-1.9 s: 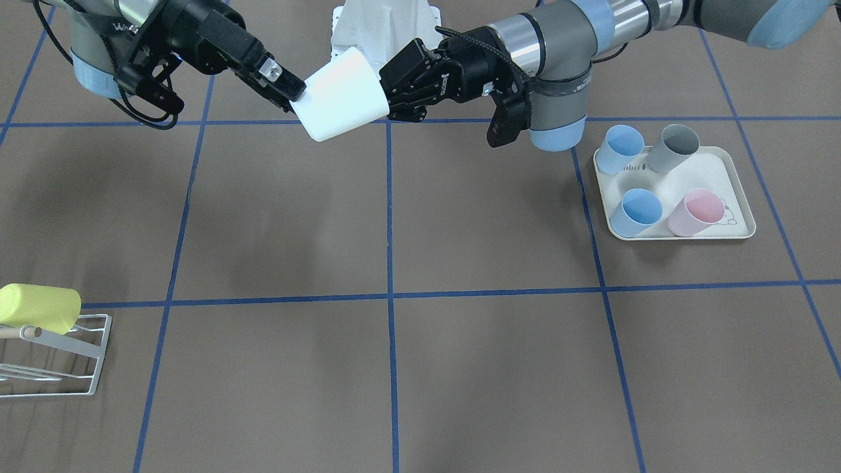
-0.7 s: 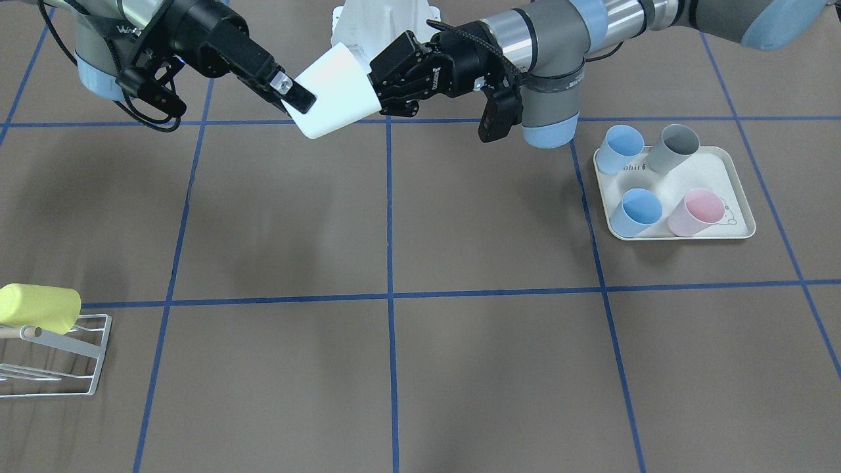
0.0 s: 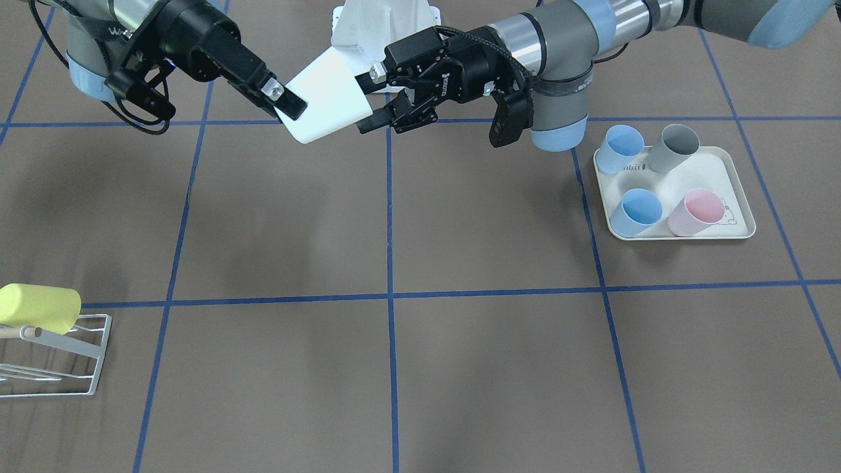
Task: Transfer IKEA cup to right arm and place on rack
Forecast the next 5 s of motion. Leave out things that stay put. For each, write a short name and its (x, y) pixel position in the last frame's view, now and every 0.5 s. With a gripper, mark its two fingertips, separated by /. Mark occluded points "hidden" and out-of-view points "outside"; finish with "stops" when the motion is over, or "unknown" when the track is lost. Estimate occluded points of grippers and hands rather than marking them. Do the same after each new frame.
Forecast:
white cup: (325, 96) (210, 156) (95, 217) (22, 255) hidden hidden hidden hidden hidden hidden hidden
robot's left gripper: (358, 126)/(351, 91) (383, 147)/(376, 113) (391, 157)/(383, 125) (397, 161)/(390, 130) stops
robot's right gripper: (304, 116)/(315, 133) (228, 173)/(225, 193) (89, 228)/(67, 244) outside outside outside outside outside outside stops

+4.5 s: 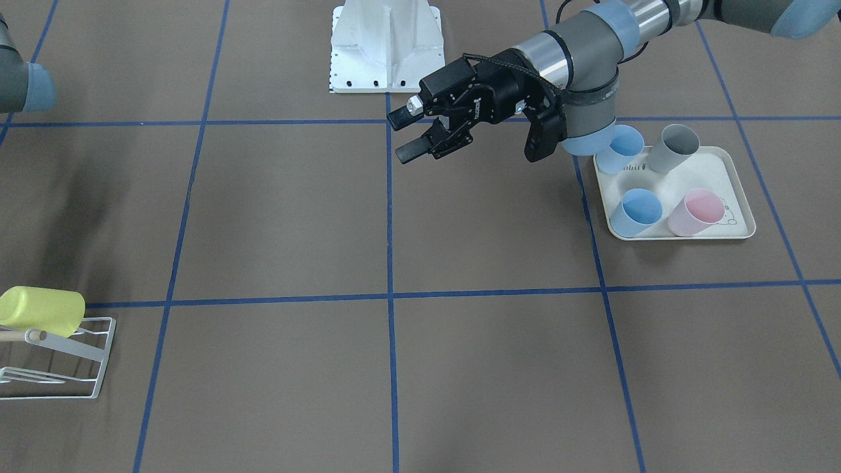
robot's left gripper: (398, 157)/(391, 125) (398, 157)/(391, 125) (398, 157)/(392, 124) (398, 158)/(392, 124) (398, 159)/(391, 126) (398, 160)/(391, 128) (425, 156)/(416, 122) (526, 174)/(494, 144) (671, 186)/(629, 168) (722, 168)/(682, 152) (729, 155)/(692, 142)
robot's right gripper: outside outside outside outside outside outside outside (44, 267)/outside (90, 238)/(37, 255) (153, 210)/(106, 233) (179, 199)/(134, 224)

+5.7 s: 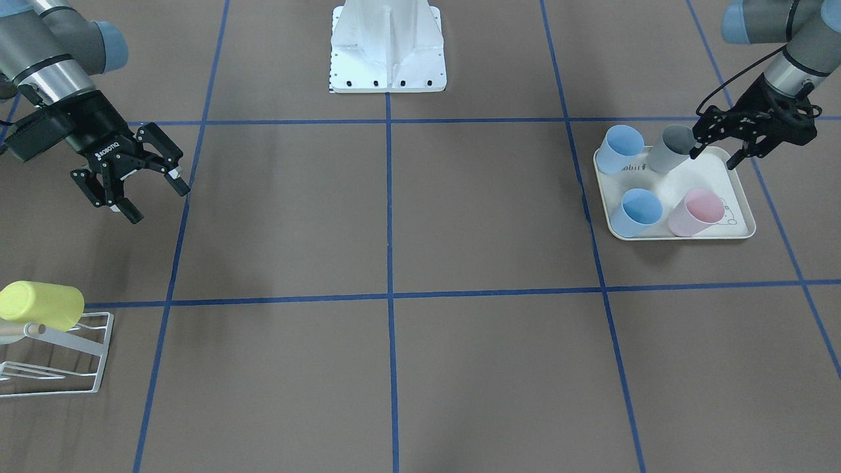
grey cup: (673, 148) (673, 148) (673, 148) (673, 148) (673, 148) (673, 147) (696, 161) (728, 179) (610, 181) (492, 183) (415, 180)
robot's left gripper: (727, 167)/(693, 157) (721, 161)/(687, 150) (713, 156)/(680, 146) (708, 154)/(680, 145) (703, 154)/(682, 147) (692, 151)/(691, 150) (719, 149)/(718, 149) (754, 176)/(752, 176) (676, 201)/(675, 200) (493, 186)/(492, 186) (429, 192)/(429, 192)
robot's right gripper: (186, 197)/(142, 222) (187, 197)/(143, 222) (188, 200)/(144, 224) (195, 202)/(151, 227) (198, 202)/(154, 228) (198, 202)/(154, 227) (197, 202)/(153, 228) (198, 200)/(156, 225) (211, 194)/(174, 219) (240, 177)/(211, 205) (292, 148)/(272, 179)

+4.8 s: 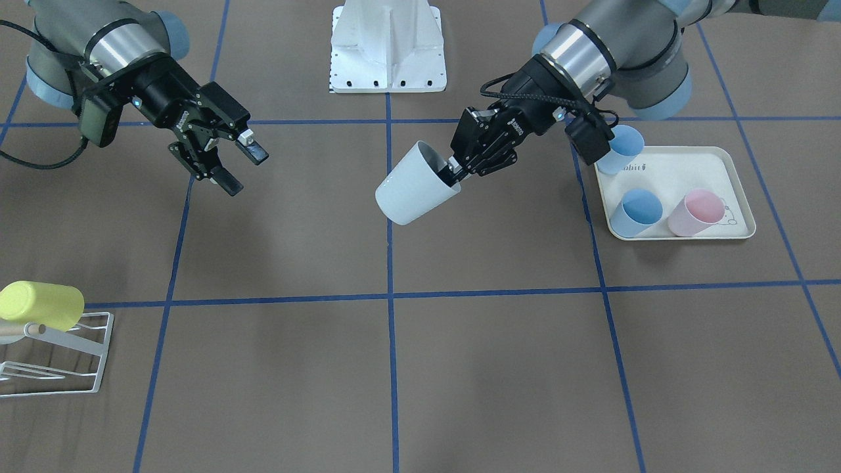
grey cup: (417, 184) (412, 174) (408, 164) (401, 152) (391, 138) (382, 127) (378, 122) (372, 112) (366, 102) (360, 96) (353, 104)
robot's left gripper: (439, 187)/(439, 187) (425, 190)/(425, 189) (422, 176)/(422, 175) (420, 160)/(420, 160) (407, 146)/(407, 146) (397, 135)/(397, 134) (393, 129)/(393, 128) (385, 117)/(385, 117) (379, 106)/(379, 106) stops
robot's right gripper: (267, 162)/(244, 192) (330, 121)/(317, 155) (346, 99)/(342, 136) (345, 100)/(346, 133) (345, 102)/(349, 133) (347, 103)/(352, 132) (345, 105)/(353, 131) (344, 105)/(353, 131) (343, 106)/(352, 132) (345, 110)/(353, 133) (350, 116)/(355, 133)

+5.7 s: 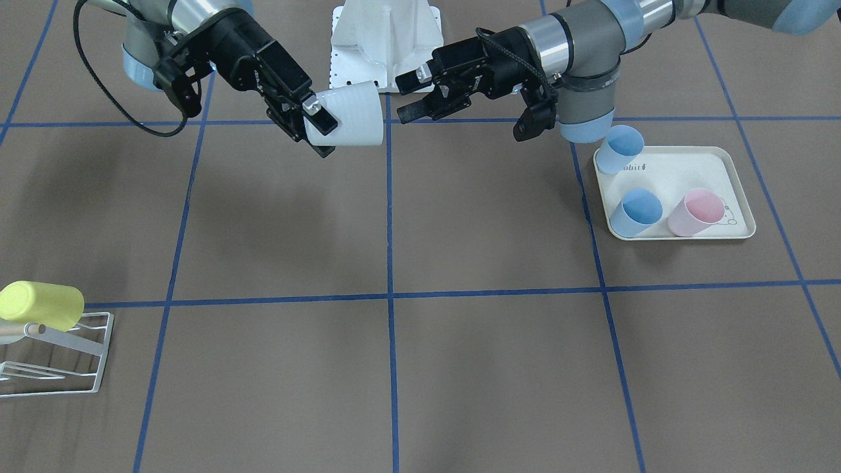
grey cup: (344, 114) (222, 168) (100, 222) hidden hidden hidden hidden hidden hidden hidden hidden
robot's left gripper: (398, 117)/(397, 89) (411, 129)/(408, 99) (418, 135)/(414, 105) (419, 144)/(411, 112) (424, 157)/(407, 123) (427, 172)/(408, 143) (425, 172)/(407, 143) (422, 170)/(404, 141) (417, 167)/(398, 137) (415, 165)/(397, 134) (424, 170)/(404, 136)
robot's right gripper: (331, 135)/(328, 156) (240, 196)/(222, 216) (100, 240)/(66, 252) outside outside outside outside outside outside outside outside

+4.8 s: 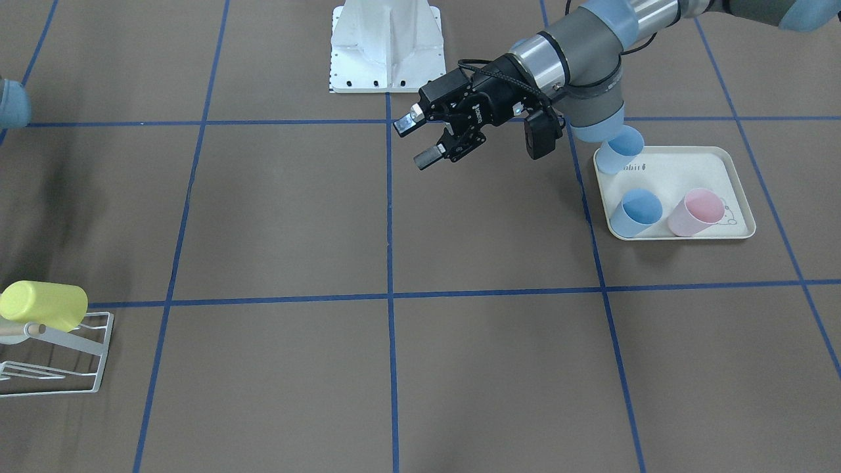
pink cup: (696, 213) (696, 213) (696, 213) (696, 213) (696, 213) (696, 213) (696, 213) (696, 213) (696, 213) (713, 215) (741, 218)
robot's left gripper: (416, 165)/(398, 133) (470, 192)/(444, 156) (606, 238)/(563, 209) (741, 248)/(683, 226) (805, 253)/(747, 233) (781, 229)/(732, 213) (779, 219)/(731, 206) (753, 218)/(707, 206) (732, 214)/(691, 202) (710, 217)/(707, 216) (768, 223)/(767, 223)
robot's right gripper: outside outside outside (31, 265)/outside (85, 246)/(49, 260) (109, 243)/(73, 257) (113, 242)/(78, 257) (117, 241)/(82, 256) (119, 242)/(83, 256) (124, 242)/(89, 256) (130, 242)/(94, 256)

